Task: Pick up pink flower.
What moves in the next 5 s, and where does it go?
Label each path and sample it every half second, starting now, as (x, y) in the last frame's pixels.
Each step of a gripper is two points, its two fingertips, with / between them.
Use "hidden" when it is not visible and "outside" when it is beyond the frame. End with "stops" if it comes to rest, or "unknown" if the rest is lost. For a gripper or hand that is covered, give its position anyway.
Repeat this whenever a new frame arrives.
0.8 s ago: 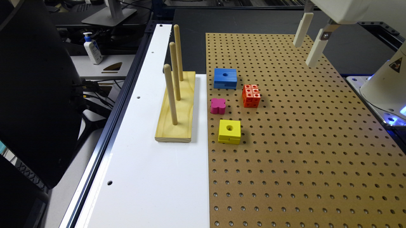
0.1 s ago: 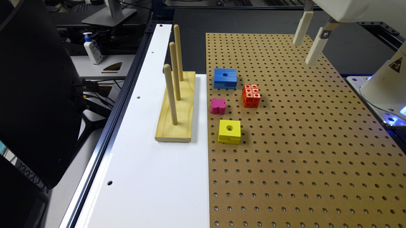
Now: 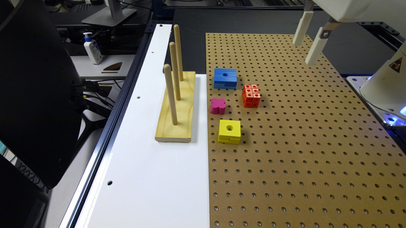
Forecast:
white robot gripper: (308, 63)/(296, 44) (306, 61)/(293, 42) (299, 61)/(287, 41) (289, 65)/(278, 45) (280, 68)/(269, 47) (264, 71)/(256, 49) (249, 73)/(242, 51) (236, 78)/(232, 55) (235, 82)/(231, 60) (234, 88)/(230, 65) (229, 98)/(226, 76)

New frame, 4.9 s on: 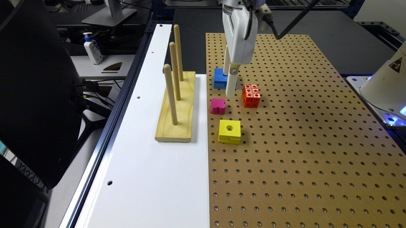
pink flower block: (218, 106) (218, 106) (218, 106) (218, 106) (218, 106) (218, 106) (218, 106) (218, 107) (219, 97) (220, 87) (221, 77)
white robot gripper: (230, 97)/(226, 75) (225, 103)/(223, 80) (221, 109)/(219, 85) (220, 114)/(217, 90) (223, 118)/(220, 94) (221, 118)/(218, 94) (219, 122)/(218, 99) (219, 117)/(218, 105) (221, 108)/(219, 95) (222, 98)/(220, 86) (223, 89)/(221, 76)

